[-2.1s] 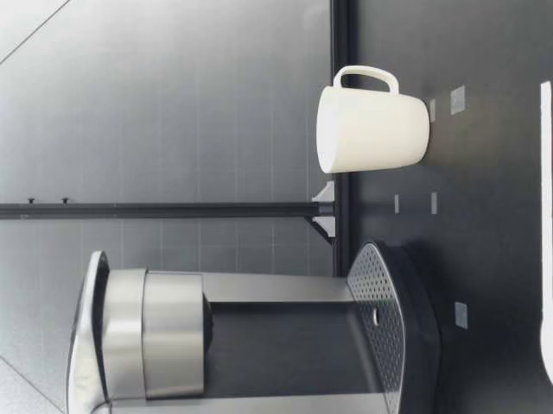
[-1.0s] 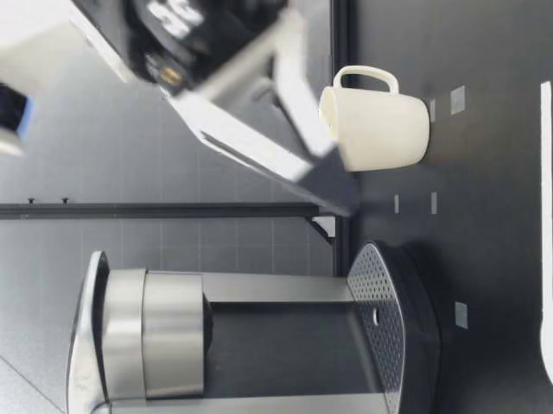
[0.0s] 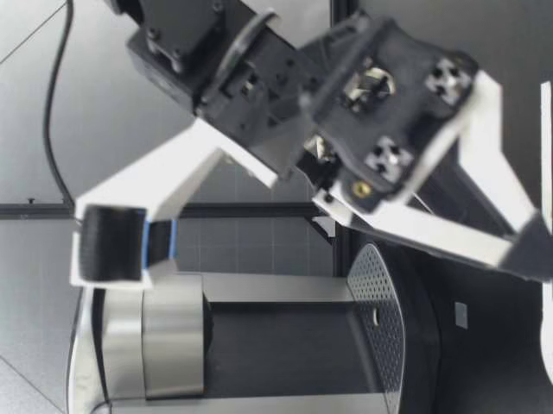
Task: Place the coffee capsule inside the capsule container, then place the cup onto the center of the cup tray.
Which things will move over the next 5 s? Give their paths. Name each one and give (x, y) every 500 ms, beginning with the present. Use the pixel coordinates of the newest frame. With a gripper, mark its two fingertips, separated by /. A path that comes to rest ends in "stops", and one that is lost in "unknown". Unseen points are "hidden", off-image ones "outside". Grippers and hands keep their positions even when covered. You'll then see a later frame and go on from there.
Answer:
white coffee capsule: (549, 352) (549, 352) (549, 352) hidden hidden hidden (435, 292) (340, 174) (332, 72) (339, 43) (344, 41)
right gripper: (551, 273)/(501, 260) outside outside outside outside outside (410, 302)/(384, 289) (311, 158)/(291, 167) (304, 49)/(281, 71) (313, 16)/(289, 44) (318, 13)/(294, 42)
left gripper: outside outside outside outside outside outside outside (131, 363)/(122, 360) (160, 317)/(134, 321) (140, 295)/(109, 293) (133, 297)/(102, 296)

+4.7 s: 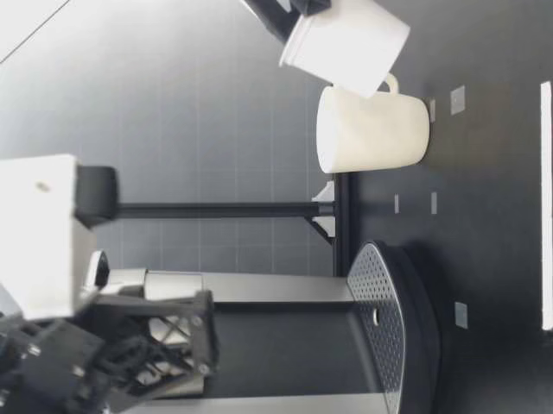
white coffee capsule: (345, 40) (343, 41) (341, 43) (339, 45) (326, 51) (312, 58) (252, 86) (129, 142) (7, 198) (45, 258) (80, 284)
silver coffee machine lid: (107, 335) (104, 335) (101, 335) (98, 335) (72, 337) (54, 342) (41, 347) stops
right gripper: (320, 12)/(295, 41) (317, 14)/(293, 43) (315, 15)/(291, 44) (313, 16)/(289, 45) (299, 24)/(275, 49) (284, 32)/(261, 54) (226, 66)/(208, 81) (113, 133)/(104, 138) (0, 200)/(0, 195) (19, 262)/(23, 254) (58, 293)/(60, 283)
left gripper: (141, 292)/(108, 292) (128, 300)/(98, 300) (115, 309)/(89, 308) (102, 317)/(79, 316) (49, 326)/(32, 327) (29, 316)/(12, 319) outside outside outside outside outside

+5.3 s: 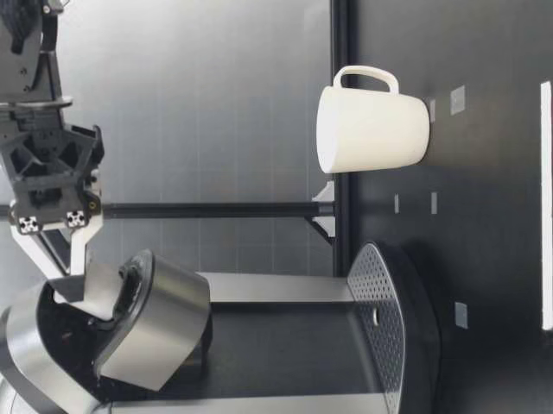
white coffee capsule: (94, 290) (101, 293) (111, 298) (118, 301) (118, 301) hidden hidden hidden hidden hidden hidden
silver coffee machine lid: (38, 348) (38, 348) (38, 348) (38, 348) (38, 348) (50, 345) (69, 341) (80, 339) (85, 337) (84, 338) (101, 335)
right gripper: (76, 301)/(76, 291) (86, 311)/(85, 299) (89, 312)/(88, 297) (39, 264)/(50, 247) (2, 183)/(10, 174) (0, 131)/(1, 127) (0, 95)/(0, 93) (0, 78)/(0, 76) (0, 71)/(0, 69) outside outside
left gripper: outside outside outside outside outside outside (16, 383)/(21, 386) (16, 370)/(22, 374) (19, 344)/(23, 348) (7, 309)/(10, 314) (41, 286)/(48, 290)

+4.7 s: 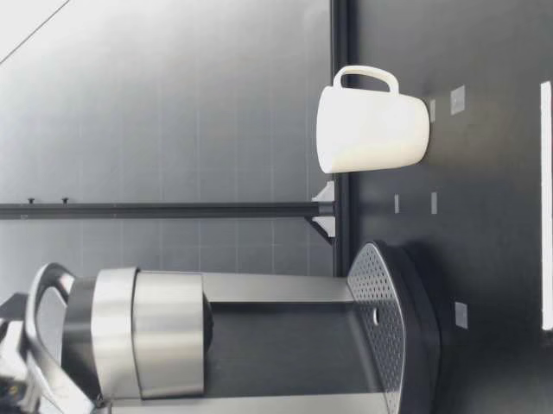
white mug: (372, 125) (372, 125) (372, 125) (372, 125) (372, 125) (372, 125) (372, 125) (372, 125) (371, 127) (344, 158) (305, 230)
silver coffee machine lid: (91, 336) (107, 335) stops
right gripper: outside outside outside (172, 39)/(156, 46) (248, 54)/(230, 62) (325, 69)/(303, 78) (357, 74)/(339, 83) (372, 77)/(357, 85) (372, 84)/(362, 87) (346, 115)/(342, 117) (312, 187)/(315, 190)
left gripper: (21, 294)/(27, 298) (54, 280)/(61, 284) (38, 326)/(43, 330) (25, 363)/(28, 367) outside outside outside outside outside outside outside

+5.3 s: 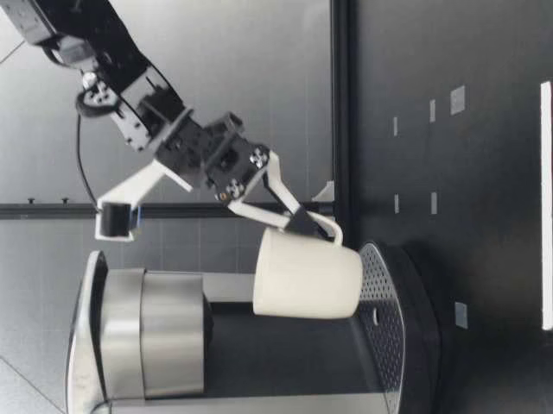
white mug: (307, 273) (321, 289) (325, 298) (331, 299) stops
right gripper: (314, 234)/(325, 237) (328, 251)/(331, 253) (330, 262)/(333, 261) (333, 263)/(331, 252) (321, 226)/(326, 222) (252, 165)/(257, 162) (217, 143)/(222, 139) (212, 141)/(218, 136) (214, 141)/(220, 135) (216, 142)/(222, 136) (217, 145)/(223, 139)
left gripper: outside outside outside outside (4, 405)/(7, 408) (33, 371)/(37, 376) (50, 339)/(55, 345) (60, 333)/(63, 339) (66, 331)/(68, 338) (63, 326)/(65, 333) (55, 320)/(57, 327)

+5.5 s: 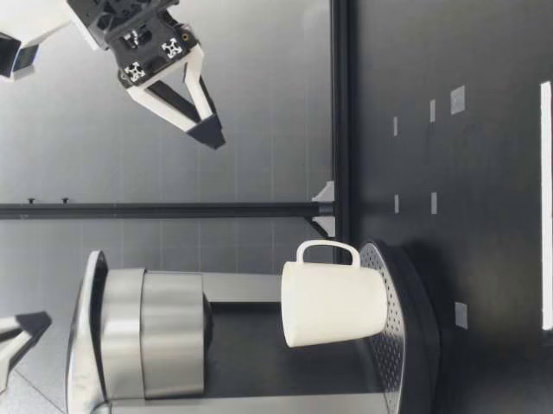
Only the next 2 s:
right gripper: (218, 148)/(224, 141) (216, 149)/(222, 143) (210, 147)/(217, 141) (199, 141)/(206, 136) (188, 136)/(195, 131)
left gripper: (47, 314)/(50, 321) (61, 307)/(65, 314) (70, 303)/(73, 310) outside outside

